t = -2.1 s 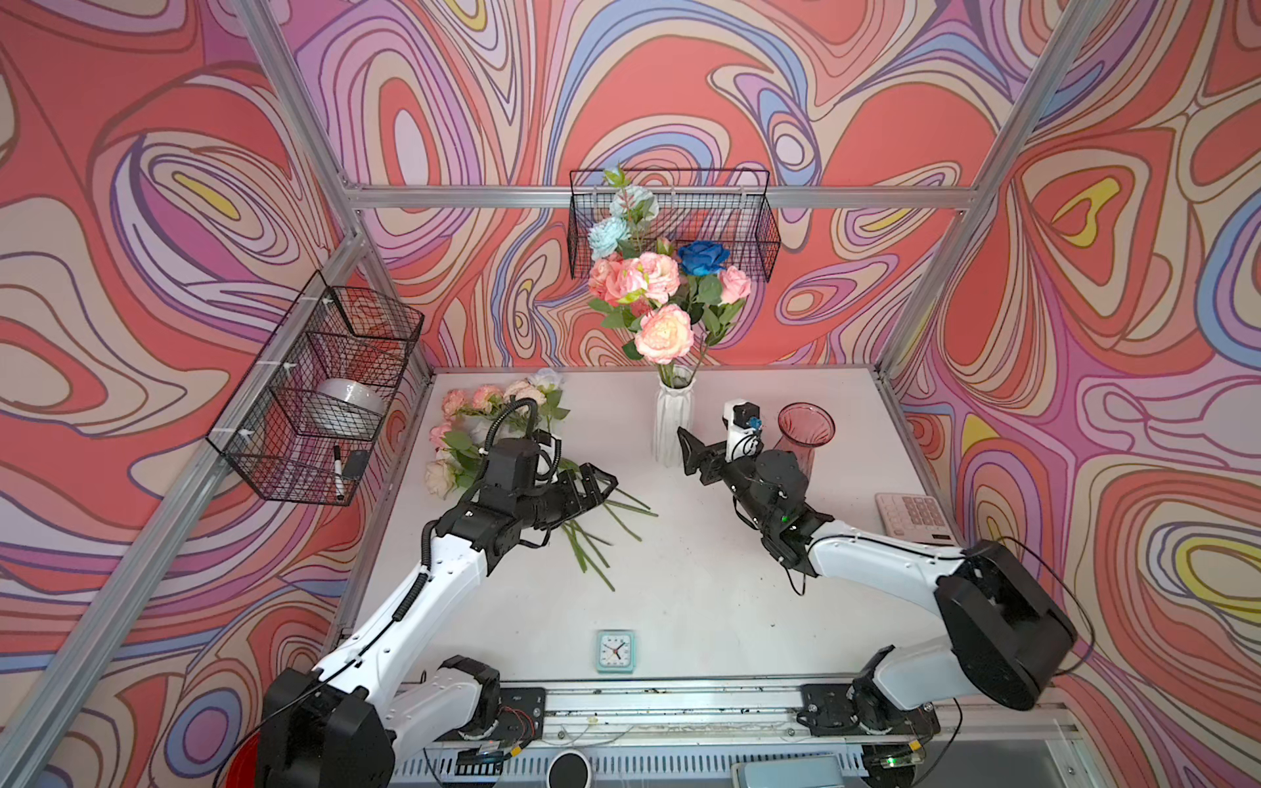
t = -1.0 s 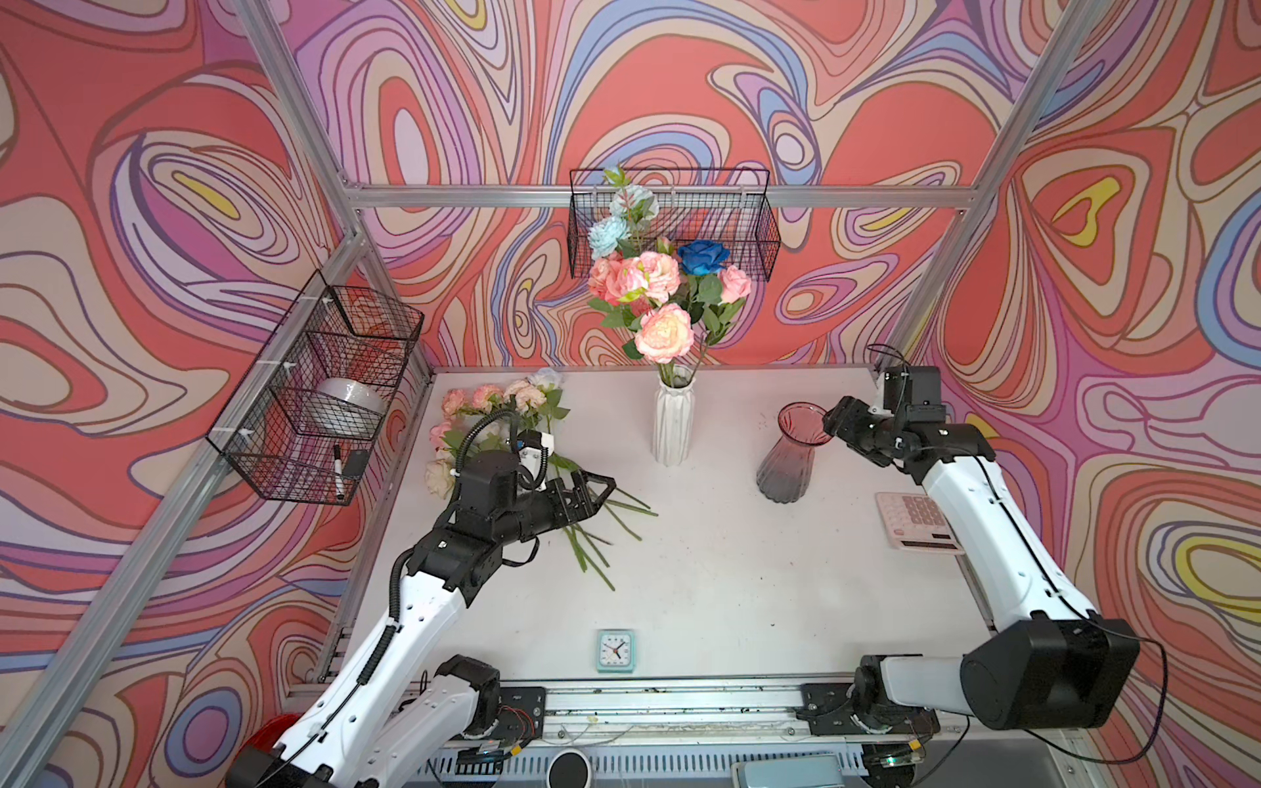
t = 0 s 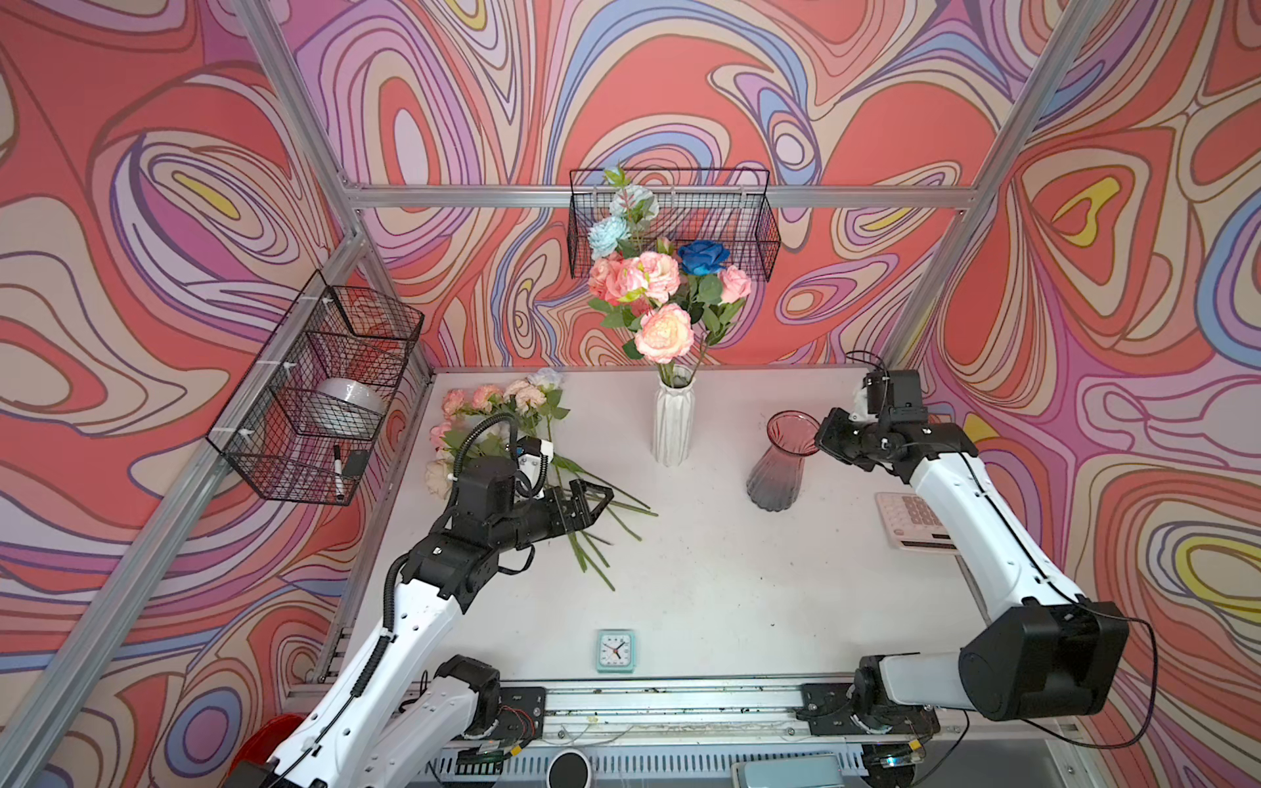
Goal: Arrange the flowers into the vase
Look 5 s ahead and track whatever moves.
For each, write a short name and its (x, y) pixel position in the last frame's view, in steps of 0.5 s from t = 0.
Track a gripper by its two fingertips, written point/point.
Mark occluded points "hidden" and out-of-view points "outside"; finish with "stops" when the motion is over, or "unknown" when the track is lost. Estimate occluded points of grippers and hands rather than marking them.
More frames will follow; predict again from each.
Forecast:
pink ribbed glass vase: (782, 461) (697, 514) (672, 530) stops
bluish white rose: (556, 453) (556, 453) (556, 453) (556, 453) (556, 453) (556, 453) (556, 453) (556, 453) (556, 453) (524, 397) (493, 340)
large cream rose: (520, 489) (520, 489) (520, 489) (520, 489) (520, 489) (520, 489) (520, 489) (520, 489) (520, 489) (503, 505) (486, 521)
pale blush rose: (526, 475) (526, 475) (526, 475) (526, 475) (526, 475) (526, 475) (526, 475) (526, 475) (526, 475) (518, 494) (510, 512)
robot's left gripper: (575, 505)/(611, 493) (575, 507)/(610, 495) (574, 508)/(610, 497) (574, 510)/(610, 498) (561, 502)/(586, 488) (546, 469)/(562, 457) (547, 458)/(562, 449) (553, 463)/(561, 459) (553, 468)/(556, 467) (516, 404)/(519, 403) (516, 381)/(519, 381)
robot's right gripper: (817, 437)/(818, 438) (727, 483)/(728, 483) (698, 499)/(699, 499) (695, 510)/(717, 510) (718, 486)/(734, 486) (731, 502)/(743, 502) (741, 504)/(753, 504) (743, 503)/(755, 503) (745, 504)/(757, 503) (746, 502)/(758, 502) (732, 499)/(754, 494)

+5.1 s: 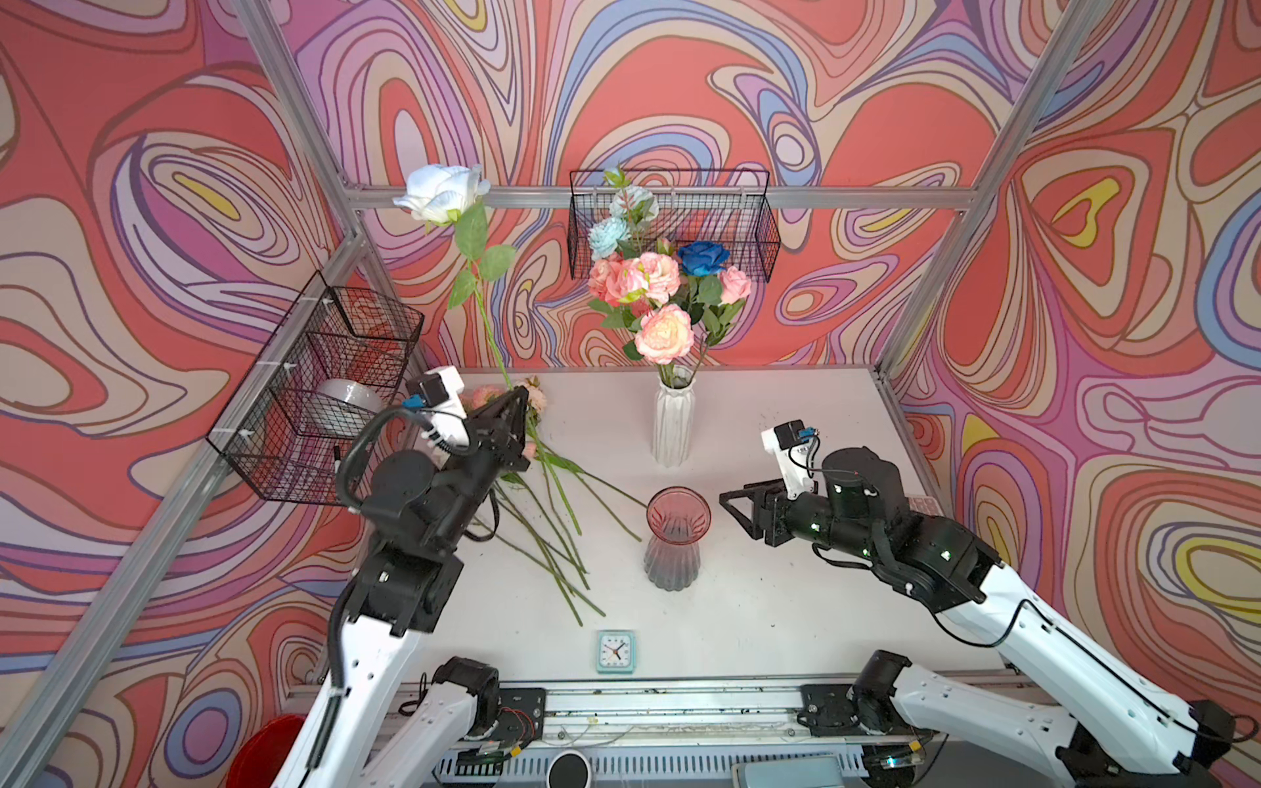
bluish white rose: (487, 329) (586, 388) (641, 401) (723, 376) (749, 370) (666, 442) (612, 444) stops
robot's left gripper: (522, 389)/(525, 389) (592, 472)/(593, 474) (620, 495)/(620, 500) (577, 459)/(606, 485) (555, 470)/(593, 484) (548, 485)/(590, 485) (541, 495)/(574, 485) (546, 509)/(564, 499) (543, 483)/(556, 476) (546, 479)/(553, 476) (537, 446)/(539, 445)
robot's right gripper: (721, 497)/(743, 490) (647, 472)/(656, 444) (599, 446)/(599, 445) (707, 419)/(707, 418) (693, 401)/(693, 401) (661, 464)/(686, 447) (703, 461)/(732, 446) (717, 472)/(744, 458) (734, 476)/(761, 463) stops

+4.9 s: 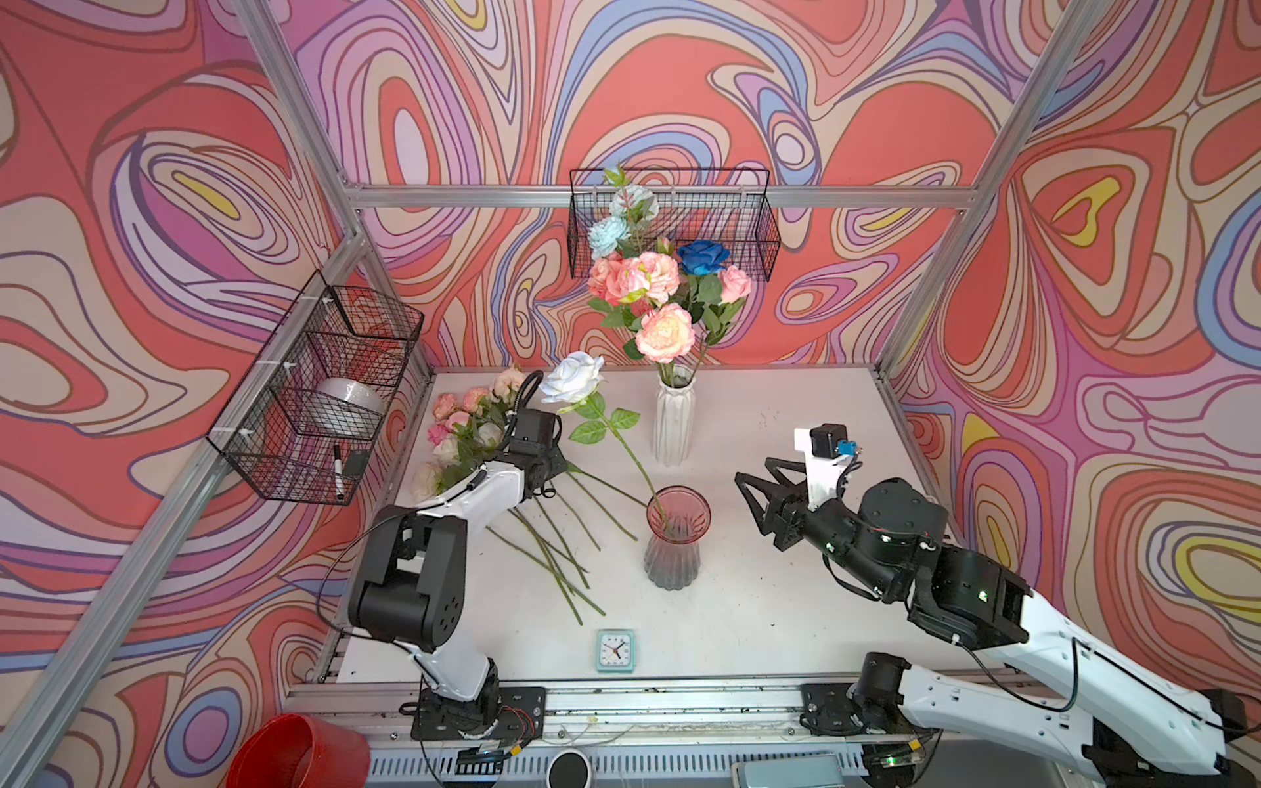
peach peony stem with bud: (534, 449) (509, 422) (484, 395) (591, 374) (634, 371) (684, 368) (812, 337) (727, 355) (671, 423) (664, 437) (633, 434)
robot's left gripper: (542, 461)/(544, 460) (503, 425)/(505, 424) (498, 480)/(500, 480) (577, 484)/(577, 486) (599, 489)/(599, 491) (600, 469)/(606, 507) (526, 474)/(563, 496) (523, 484)/(564, 495) (526, 495)/(567, 493) (524, 503)/(556, 490) (514, 520)/(528, 507)
robot's right gripper: (737, 476)/(765, 463) (737, 473)/(765, 460) (684, 480)/(707, 459) (608, 474)/(618, 443) (592, 456)/(596, 430) (629, 445)/(629, 445) (726, 405)/(726, 405) (693, 396)/(693, 396) (670, 437)/(696, 423) (713, 442)/(739, 427) (738, 453)/(762, 439)

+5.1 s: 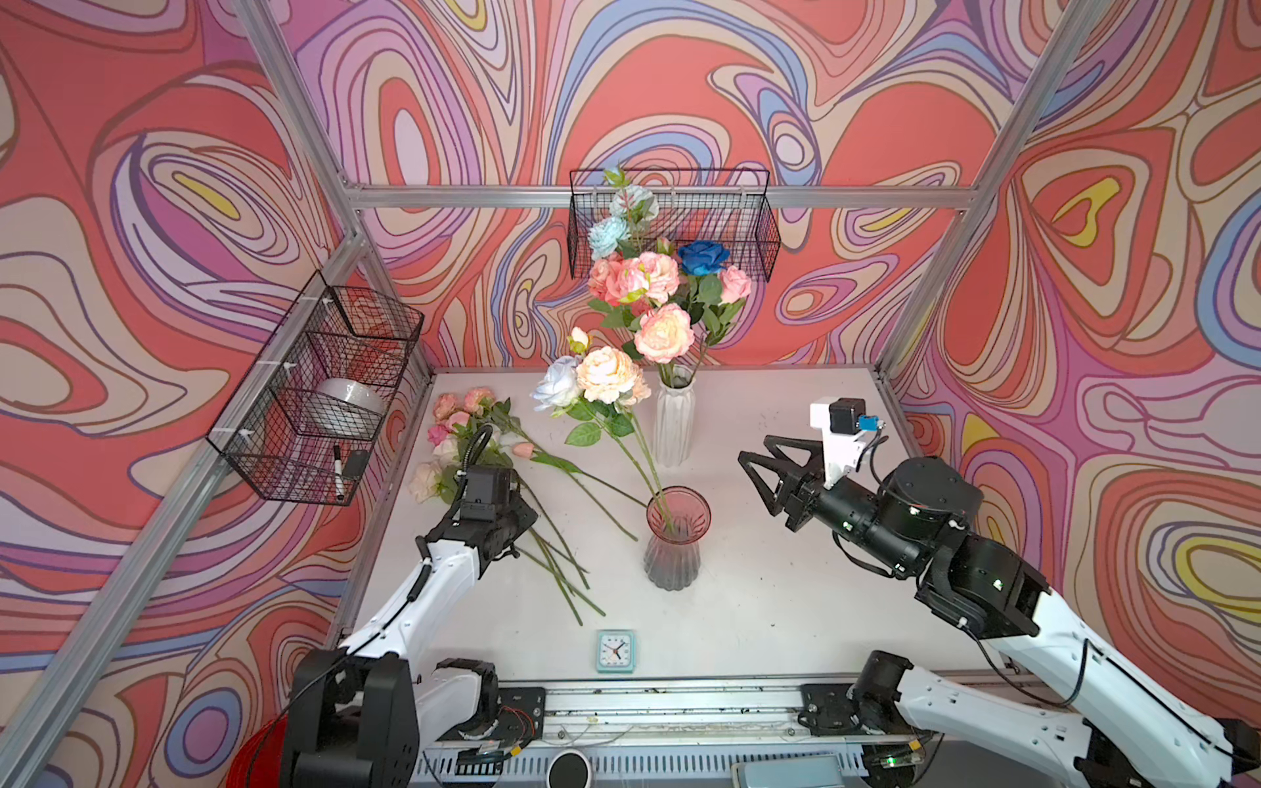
pink rose: (514, 504) (514, 504) (495, 470) (459, 398) (435, 291) (547, 271) (554, 267) (598, 288) (656, 318) (714, 349) (704, 429)
robot's left gripper: (511, 520)/(526, 507) (513, 518)/(523, 509) (513, 502)/(515, 501) (477, 432)/(479, 430) (496, 412)/(498, 413) (564, 406)/(564, 407) (567, 424)/(566, 425) (577, 405)/(568, 436) (501, 434)/(527, 462) (504, 480)/(539, 476) (509, 496)/(544, 482)
robot's right gripper: (741, 455)/(764, 441) (749, 458)/(772, 444) (750, 459)/(774, 446) (748, 458)/(773, 444) (715, 457)/(733, 436) (597, 465)/(601, 437) (564, 474)/(564, 453) (572, 480)/(572, 480) (705, 439)/(705, 439) (693, 433)/(693, 432) (668, 474)/(686, 464)

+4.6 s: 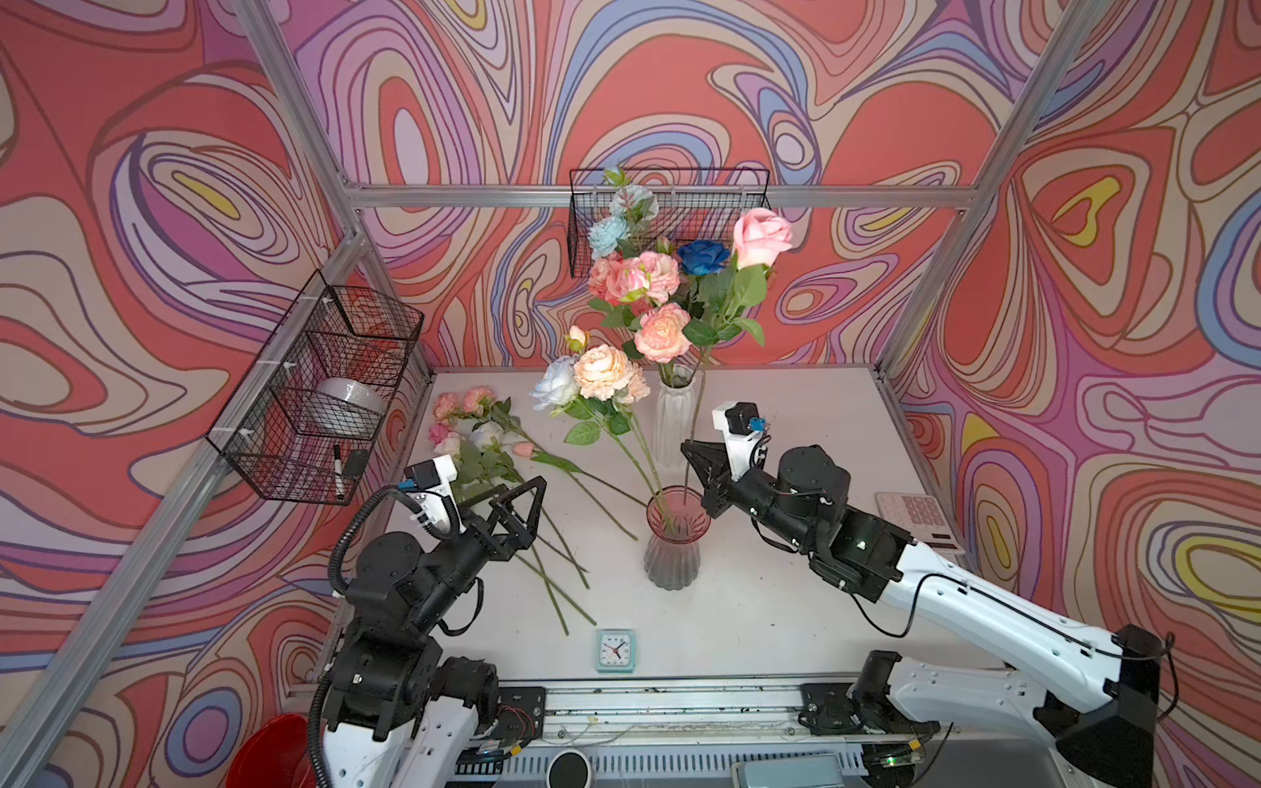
pink rose: (729, 357) (701, 436) stops
large cream rose: (489, 532) (489, 532) (489, 532) (489, 532) (486, 522) (474, 472) (461, 422) (477, 347) (498, 319) (504, 322) (576, 303)
robot's left gripper: (507, 486)/(542, 480) (508, 501)/(543, 484) (520, 507)/(547, 489) (499, 551)/(518, 530) (503, 557)/(515, 542) (505, 532)/(506, 531) (488, 457)/(489, 455) (518, 423)/(519, 423) (542, 424)/(543, 426) (548, 425)/(548, 427) (545, 412)/(544, 437)
robot's right gripper: (683, 446)/(684, 446) (669, 480)/(692, 467) (697, 484)/(719, 471) (726, 487)/(747, 475) (730, 488)/(752, 477) (733, 489)/(754, 478) (735, 479)/(758, 466) (696, 473)/(714, 454) (581, 495)/(589, 467) (539, 490)/(540, 483) (567, 485)/(567, 485)

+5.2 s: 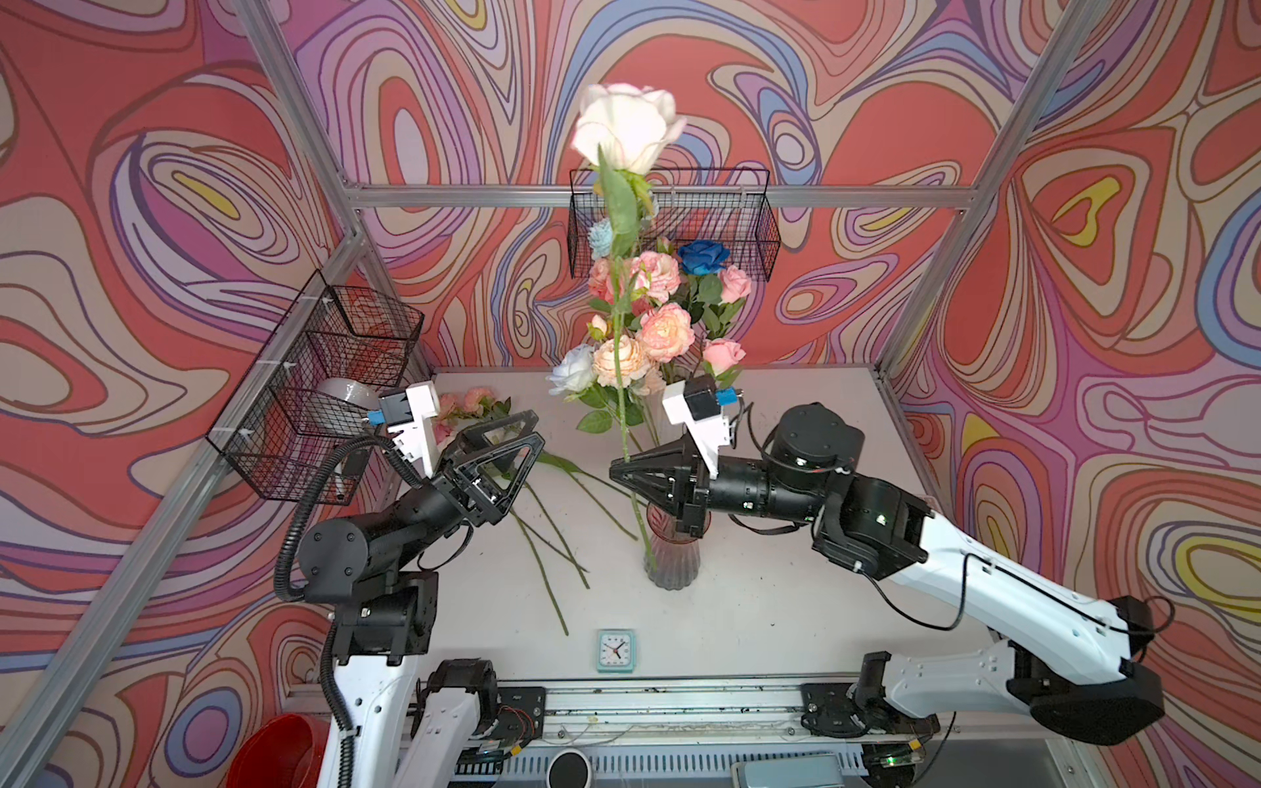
large cream rose: (625, 292) (753, 299) (707, 364) (702, 433) (713, 432) stops
pale blush rose: (506, 520) (506, 520) (506, 520) (506, 520) (506, 520) (506, 520) (507, 520) (508, 517) (492, 477) (450, 393) (475, 340)
robot's left gripper: (535, 415)/(541, 436) (522, 467)/(545, 454) (523, 473)/(546, 458) (522, 483)/(546, 463) (523, 505)/(542, 482) (514, 532)/(525, 518) (520, 545)/(532, 532) (526, 538)/(529, 536) (520, 514)/(522, 512) (491, 439)/(493, 438) (529, 438)/(530, 439)
robot's right gripper: (612, 471)/(612, 470) (686, 438)/(686, 438) (672, 455)/(673, 455) (680, 468)/(711, 452) (719, 471)/(747, 457) (742, 476)/(766, 463) (751, 478)/(775, 466) (753, 480)/(778, 468) (753, 479)/(779, 468) (750, 471)/(776, 457) (639, 452)/(660, 423)

